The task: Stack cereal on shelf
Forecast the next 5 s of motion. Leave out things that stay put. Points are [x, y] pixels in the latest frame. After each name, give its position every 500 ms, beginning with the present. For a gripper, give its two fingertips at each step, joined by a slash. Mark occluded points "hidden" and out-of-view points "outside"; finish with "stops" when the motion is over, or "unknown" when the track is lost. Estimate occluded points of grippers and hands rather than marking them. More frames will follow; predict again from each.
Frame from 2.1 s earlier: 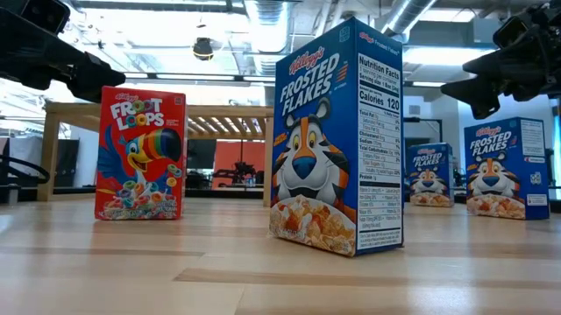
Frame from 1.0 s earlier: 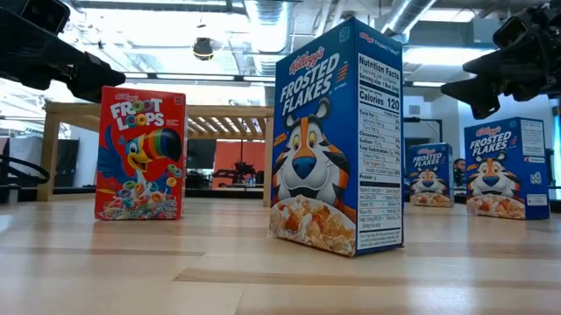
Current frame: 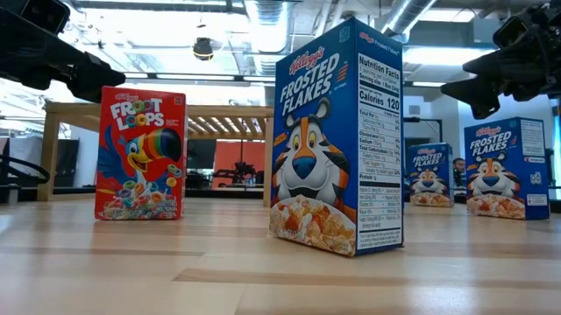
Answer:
robot's right gripper: [461, 69]/[439, 91] [461, 69]/[439, 92] [461, 69]/[439, 91] [461, 69]/[439, 91] [461, 68]/[439, 90] [459, 64]/[439, 91] [457, 25]/[436, 58] [447, 12]/[435, 43] [426, 28]/[427, 56] [433, 48]/[450, 77] [458, 76]/[482, 98]

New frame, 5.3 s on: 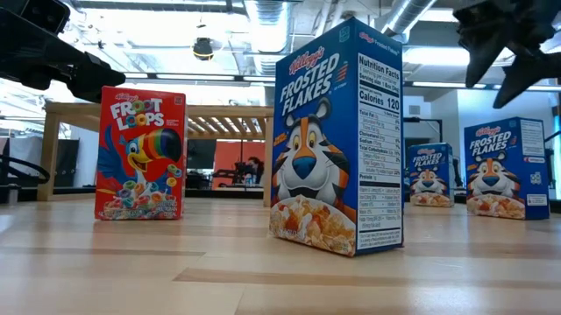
blue Frosted Flakes box: [507, 168] [507, 168] [507, 168] [506, 169] [503, 166] [470, 135] [439, 106] hidden [299, 40] [278, 60] [275, 74]
robot's right gripper: [467, 86]/[498, 107] [481, 104]/[522, 122] [483, 128]/[525, 136] [494, 139]/[523, 142] [499, 139]/[521, 142] [472, 101]/[493, 106] [406, 66]/[421, 75] [345, 35]/[355, 45] [302, 26]/[310, 35] [283, 44]/[288, 50] [279, 64]/[280, 67]

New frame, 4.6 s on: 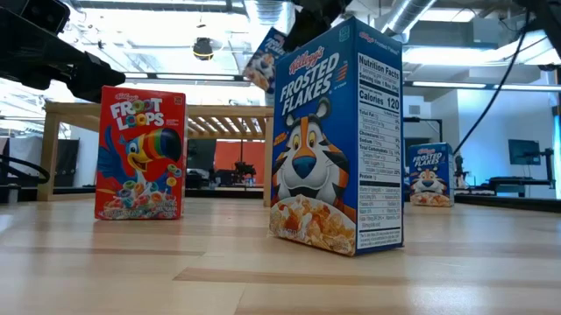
blue Frosted Flakes box: [274, 64] [275, 76] [275, 84] [273, 87] [272, 89] [273, 89] [273, 91] stops
robot's right gripper: [282, 49]/[286, 55] [278, 64]/[280, 67] [286, 71]/[288, 75] [282, 80]/[284, 84] [281, 75]/[283, 78] [287, 79]/[289, 82] [285, 77]/[287, 81] [280, 78]/[283, 81] stops

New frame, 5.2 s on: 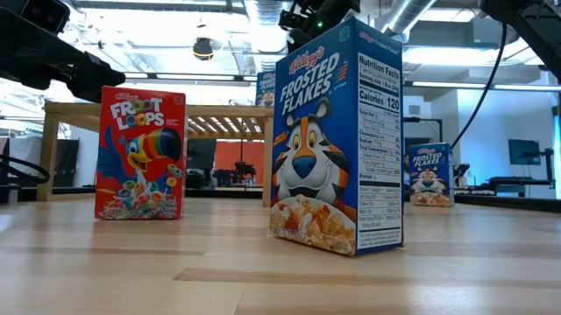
blue Frosted Flakes box: [273, 95] [273, 95] [272, 95] [270, 94] [270, 94] [268, 95] [264, 96] [259, 96] stops
robot's right gripper: [278, 75]/[285, 77] [294, 73]/[300, 78] [292, 78]/[297, 85] [280, 71]/[286, 77] [280, 71]/[288, 77] [274, 83]/[283, 89] [270, 91]/[279, 96] [263, 87]/[273, 93] [277, 81]/[285, 90] [293, 38]/[297, 61] [316, 5]/[319, 30]

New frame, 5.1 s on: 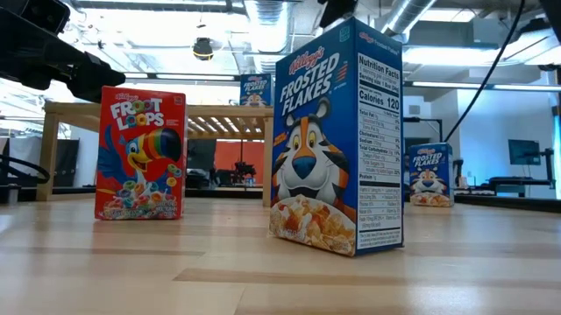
robot's left gripper: [124, 76]/[86, 59] [124, 76]/[86, 59] [124, 76]/[86, 59] [124, 76]/[86, 59] [124, 76]/[86, 59] [124, 76]/[86, 59] [124, 76]/[86, 59] [124, 76]/[86, 59] [124, 76]/[86, 59] [127, 50]/[91, 14] [140, 50]/[123, 13]
robot's right gripper: [319, 1]/[321, 26] outside/[326, 16] [354, 19]/[353, 41] [400, 70]/[394, 88] [422, 98]/[415, 112] [424, 102]/[422, 113] [422, 108]/[422, 118] stops

